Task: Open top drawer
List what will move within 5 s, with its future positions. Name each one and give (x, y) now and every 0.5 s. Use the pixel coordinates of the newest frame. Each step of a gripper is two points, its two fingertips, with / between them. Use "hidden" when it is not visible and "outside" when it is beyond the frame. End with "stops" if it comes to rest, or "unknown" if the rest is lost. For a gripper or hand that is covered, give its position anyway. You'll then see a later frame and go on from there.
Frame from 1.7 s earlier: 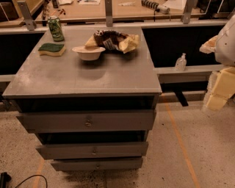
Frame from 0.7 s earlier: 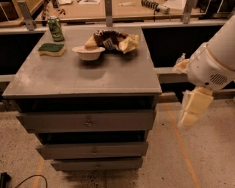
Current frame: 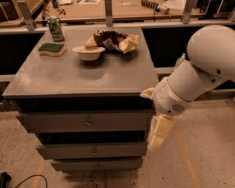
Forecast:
robot gripper: (141, 95)/(151, 149) (137, 97)/(147, 151) (127, 101)/(137, 153) (117, 102)/(127, 152) (116, 101)/(124, 148) (117, 103)/(123, 150) (117, 103)/(121, 149) (117, 102)/(120, 147) (118, 104)/(119, 143) (118, 107)/(118, 136) (117, 108)/(117, 130)

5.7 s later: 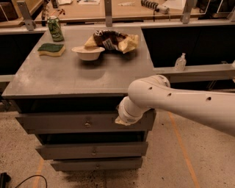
gray top drawer: (87, 116) (87, 116) (87, 117) (87, 117) (87, 117) (87, 117) (87, 118) (86, 125) (85, 133) stops
robot gripper: (117, 110)/(116, 122) (117, 110)/(116, 122) (117, 111)/(116, 122) (117, 110)/(116, 129) (117, 107)/(119, 142) (117, 109)/(121, 147) (116, 112)/(120, 145) (115, 126)/(119, 139) (116, 134)/(118, 135) (116, 129)/(119, 131) (114, 120)/(118, 135)

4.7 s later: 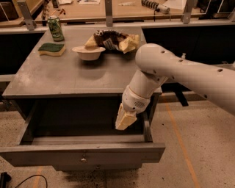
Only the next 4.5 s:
gray top drawer: (85, 133) (85, 133) (85, 133) (85, 134) (85, 135) (85, 137) (84, 139) stops
robot gripper: (116, 127)/(119, 129) (113, 122)/(117, 134) (111, 129)/(114, 134) (110, 135)/(112, 137) (111, 141)/(113, 143) (112, 147)/(114, 149) (113, 151)/(115, 153) (116, 141)/(119, 143) (128, 124)/(131, 126) (140, 107)/(143, 110)

